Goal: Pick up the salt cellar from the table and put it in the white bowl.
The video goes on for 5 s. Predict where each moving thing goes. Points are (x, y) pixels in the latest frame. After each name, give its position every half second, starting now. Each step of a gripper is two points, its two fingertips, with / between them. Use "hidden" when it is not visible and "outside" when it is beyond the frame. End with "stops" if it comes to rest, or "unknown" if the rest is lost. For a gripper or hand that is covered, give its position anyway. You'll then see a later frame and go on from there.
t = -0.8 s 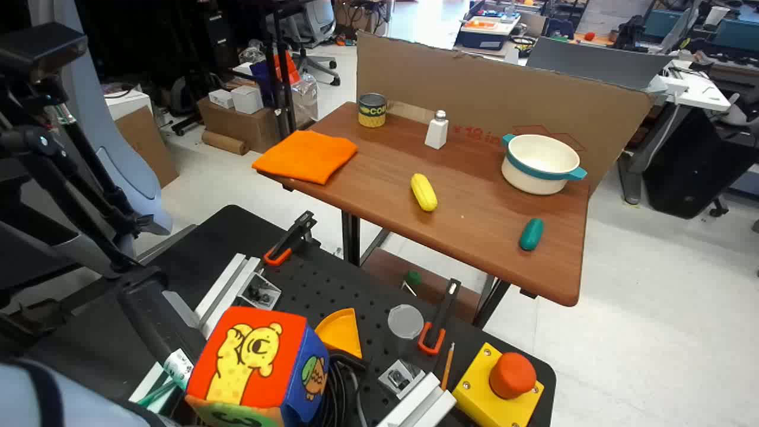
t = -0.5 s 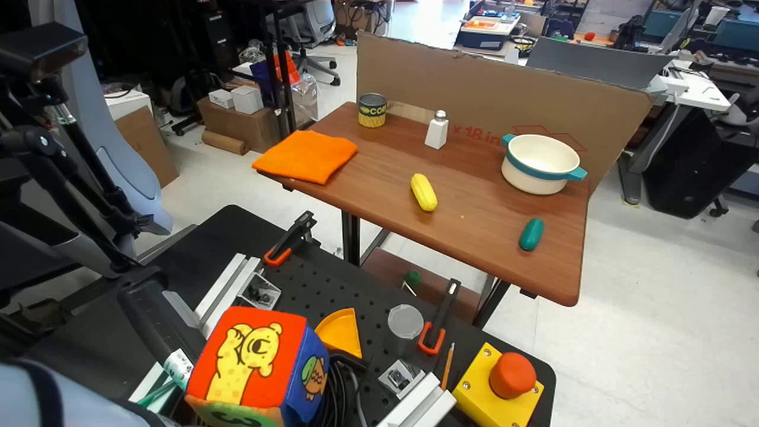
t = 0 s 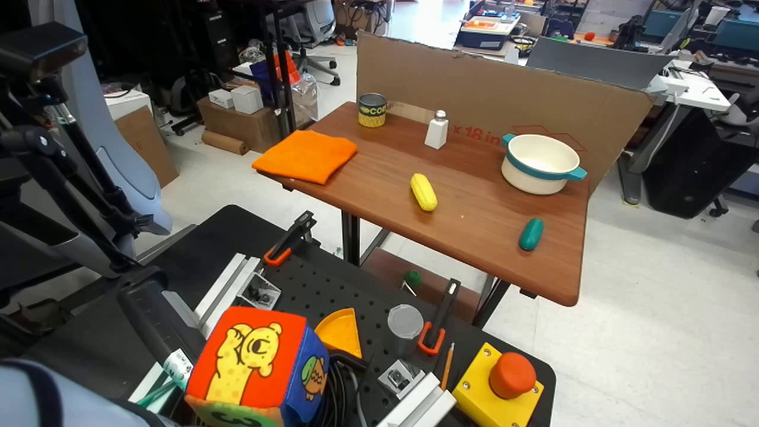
white salt cellar: (436, 130) (436, 130) (436, 130) (436, 130) (436, 130) (436, 130) (433, 129) (429, 127) (445, 103) (523, 75) (549, 99)
gripper: outside outside (466, 24)/(414, 12) (478, 75)/(431, 62) (481, 108)/(439, 95) (475, 121)/(437, 107) (457, 132)/(421, 119) (438, 131)/(419, 124) (443, 112)/(426, 106) (536, 68)/(514, 61) (568, 102)/(547, 95)

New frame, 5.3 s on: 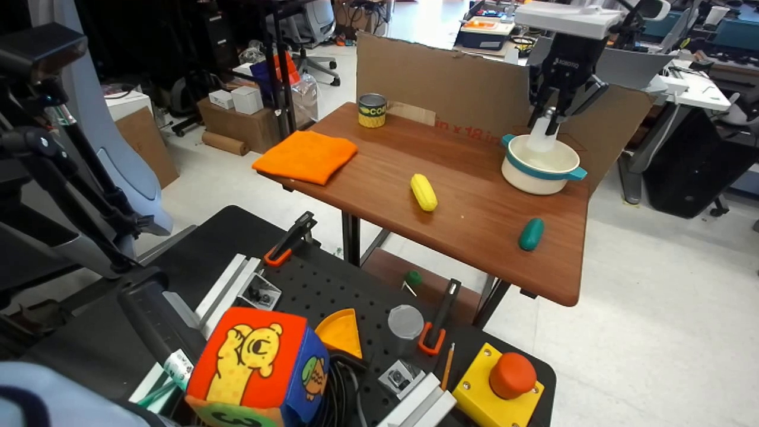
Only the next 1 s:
white salt cellar: (543, 132) (539, 154) (534, 153)
gripper: (551, 135)/(532, 127) (546, 157)/(528, 149) (549, 154)/(521, 142)

